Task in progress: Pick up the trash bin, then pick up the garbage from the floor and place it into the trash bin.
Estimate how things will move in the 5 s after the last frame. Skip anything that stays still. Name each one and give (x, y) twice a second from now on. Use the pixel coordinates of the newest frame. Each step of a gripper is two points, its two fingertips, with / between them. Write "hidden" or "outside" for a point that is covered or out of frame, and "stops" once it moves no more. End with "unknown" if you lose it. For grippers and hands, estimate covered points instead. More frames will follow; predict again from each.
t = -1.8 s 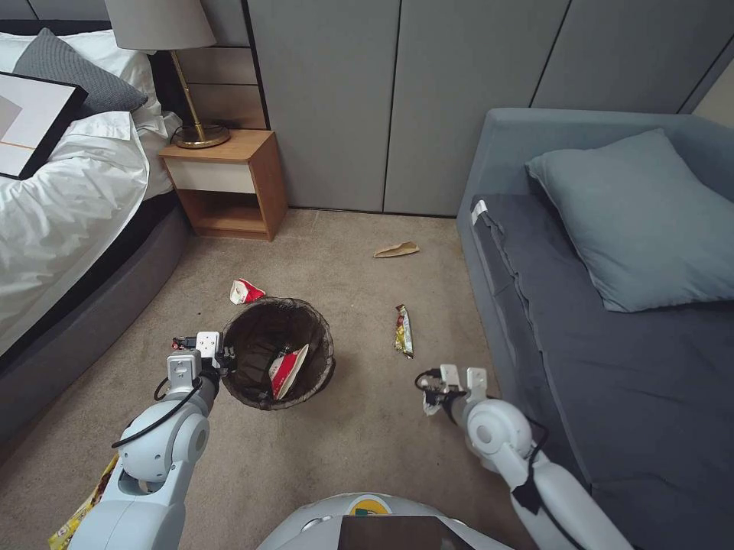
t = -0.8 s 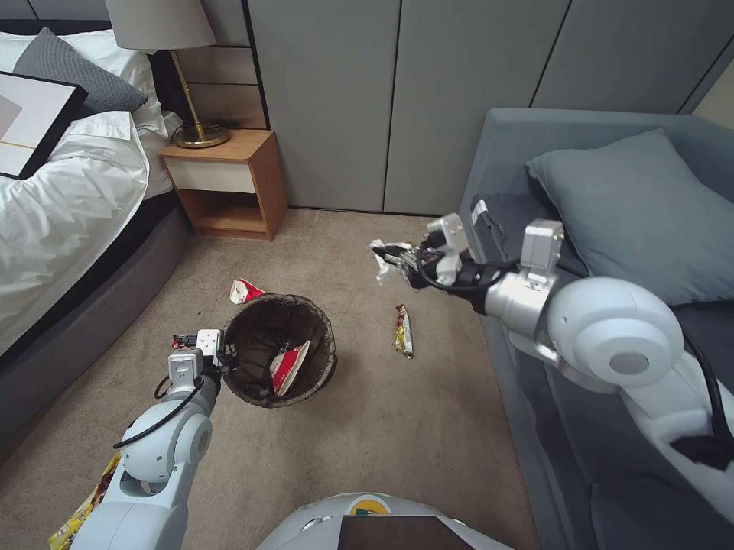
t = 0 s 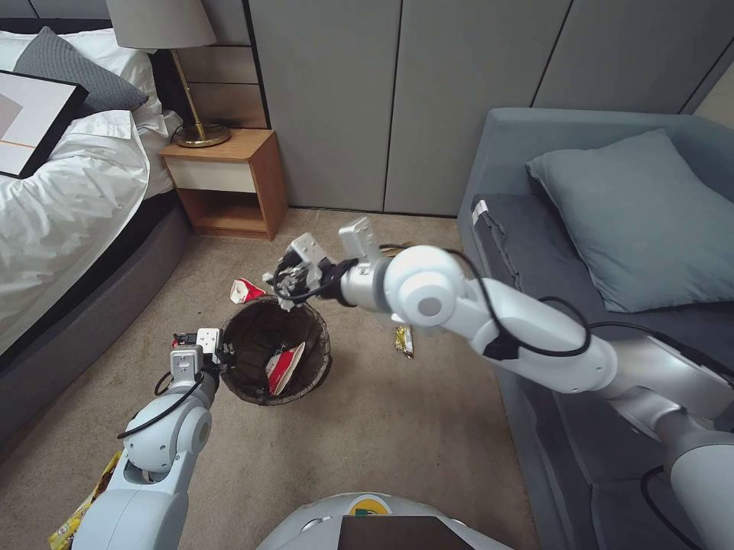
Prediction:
crumpled white paper: (281, 290) (256, 329) (259, 344) (269, 367) (272, 372) (273, 372) stops
yellow and silver snack wrapper: (404, 332) hidden (404, 332) (404, 332) (404, 332) (404, 332) (404, 332) (404, 335) (404, 342) (406, 352) (410, 373)
flat brown paper bag: (397, 250) (397, 250) (397, 250) (397, 250) (397, 250) (397, 250) (397, 250) (397, 251) (397, 256) (397, 262) (399, 273)
robot's right gripper: (270, 282)/(270, 282) (247, 322)/(247, 322) (252, 330)/(251, 331) (255, 316)/(231, 333) (287, 284)/(248, 307) (407, 239)/(369, 247) (552, 260)/(503, 255) (600, 303)/(540, 293) (589, 303)/(531, 294) (586, 300)/(529, 292) (583, 299)/(526, 291)

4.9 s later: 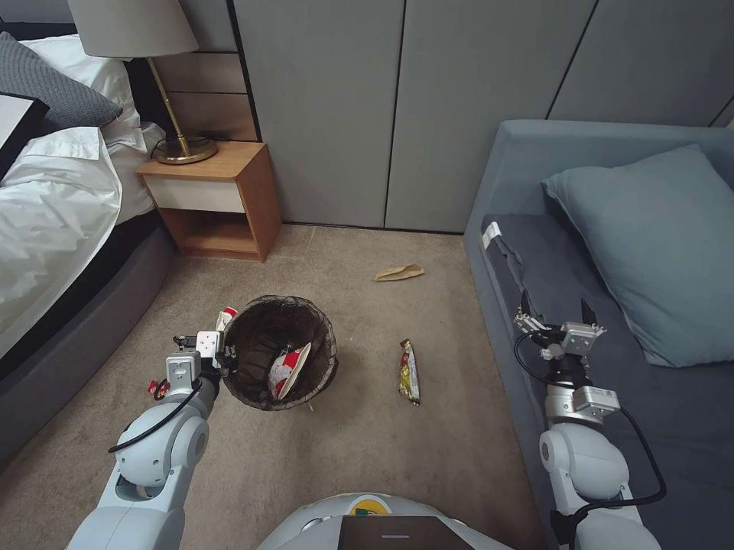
yellow and silver snack wrapper: (409, 372) (411, 376) (411, 376) (411, 376) (411, 376) (411, 376) (411, 376) (411, 376) (408, 376) (414, 362) (420, 344)
robot's right gripper: (584, 300)/(527, 292) (584, 287)/(526, 280) (514, 281)/(469, 279) (443, 302)/(408, 305) (410, 347)/(378, 349) (436, 368)/(404, 371) (424, 371)/(393, 374) (424, 378)/(393, 381) (419, 376)/(394, 378) (408, 374)/(396, 375) (405, 367)/(405, 367)

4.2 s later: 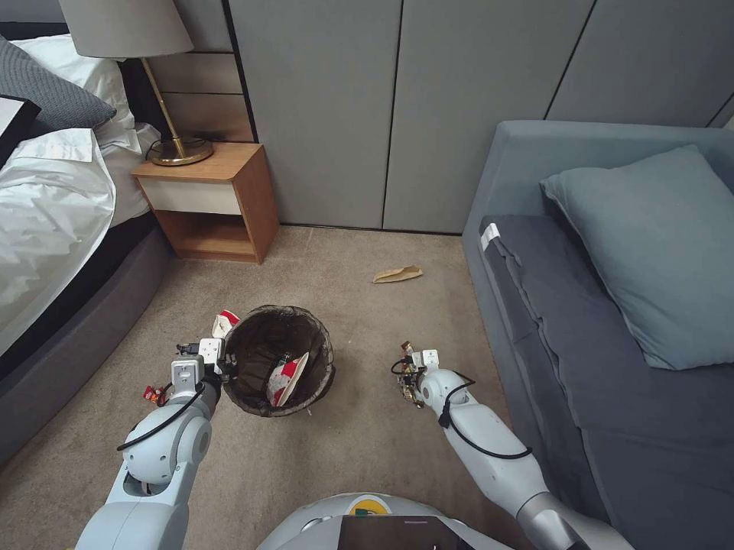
yellow and silver snack wrapper: (409, 375) (416, 356) (422, 338) (406, 303) (338, 263) (276, 285) (258, 321) (267, 337) (275, 358) (275, 365) (275, 364)
robot's right gripper: (418, 377)/(395, 378) (404, 372)/(398, 372) (411, 356)/(411, 356) (401, 295)/(401, 295) (325, 271)/(324, 271) (251, 299)/(251, 299) (246, 337)/(245, 337) (258, 343)/(254, 345) (274, 333)/(250, 345) (290, 301)/(249, 317) (401, 248)/(364, 252)

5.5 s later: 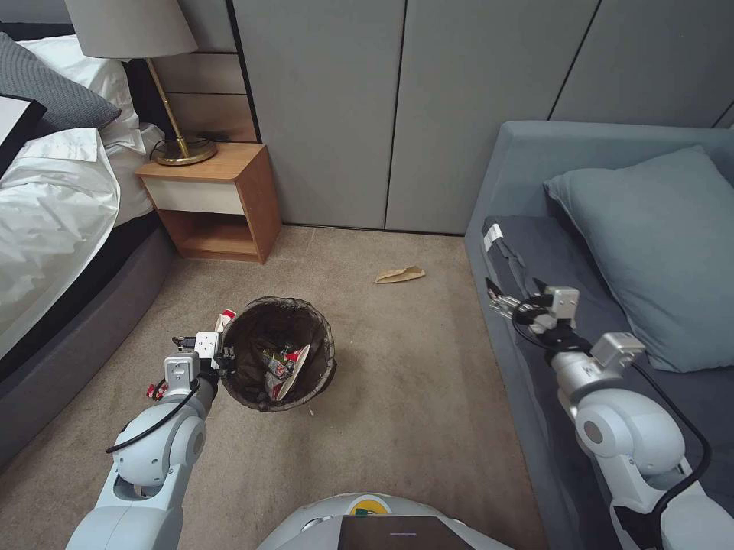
flat brown paper bag: (400, 275) (400, 275) (400, 275) (400, 278) (400, 280) (401, 283) (403, 286) (404, 296) (405, 305) (407, 314) (409, 325)
robot's right gripper: (537, 280)/(490, 279) (568, 301)/(518, 294) (568, 311)/(517, 304) (562, 310)/(512, 304) (557, 309)/(508, 303) stops

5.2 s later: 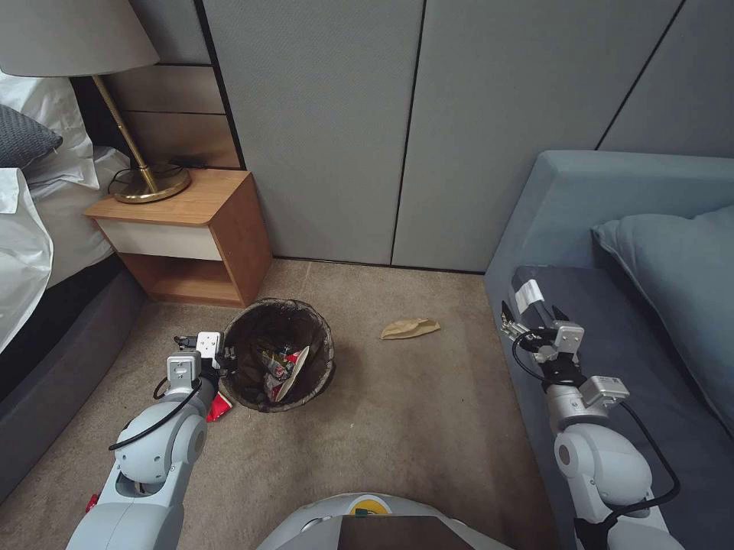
flat brown paper bag: (409, 329) (411, 340) (413, 348) stops
robot's right gripper: (554, 307)/(506, 302) (556, 307)/(507, 301) (568, 301)/(514, 297) (534, 272)/(486, 275) (481, 270)/(443, 282) (439, 294)/(408, 309) (415, 304)/(389, 323) (410, 338)/(388, 362) (413, 360)/(394, 388) (429, 351)/(410, 377) (432, 324)/(412, 349)

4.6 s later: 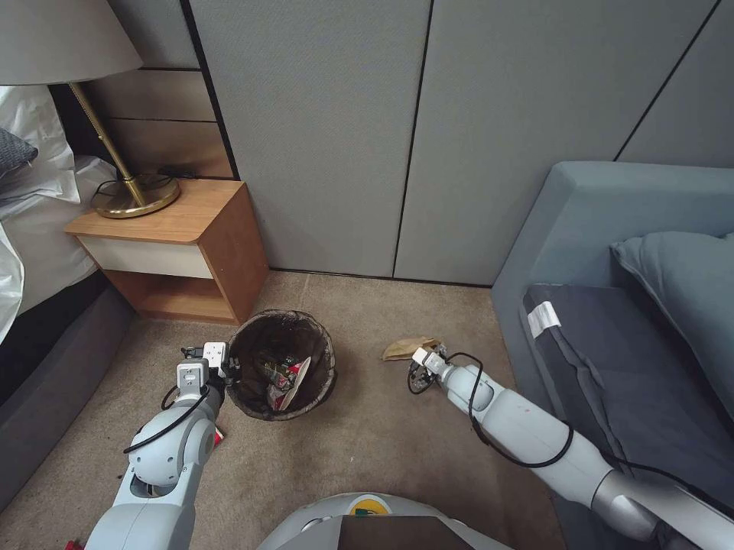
flat brown paper bag: (413, 348) (413, 348) (413, 348) (413, 348) (410, 344) (410, 340) (416, 330) (422, 321) (407, 292) (360, 267) (310, 288)
robot's left gripper: (235, 348)/(237, 348) (239, 347)/(241, 347) (237, 346)/(238, 346) (236, 348)/(238, 348) (237, 348)/(239, 348) (238, 347)/(240, 347) (237, 347)/(238, 347) (237, 346)/(238, 346) (237, 341)/(238, 341) (237, 335)/(239, 335) (238, 332)/(240, 332)
robot's right gripper: (431, 347)/(412, 373) (431, 325)/(411, 350) (427, 332)/(408, 357) (436, 328)/(418, 353) (415, 328)/(401, 350) (410, 334)/(405, 342) (412, 335)/(412, 335) (423, 311)/(423, 311) (413, 285)/(413, 285) (367, 266)/(367, 266) (317, 280)/(316, 281)

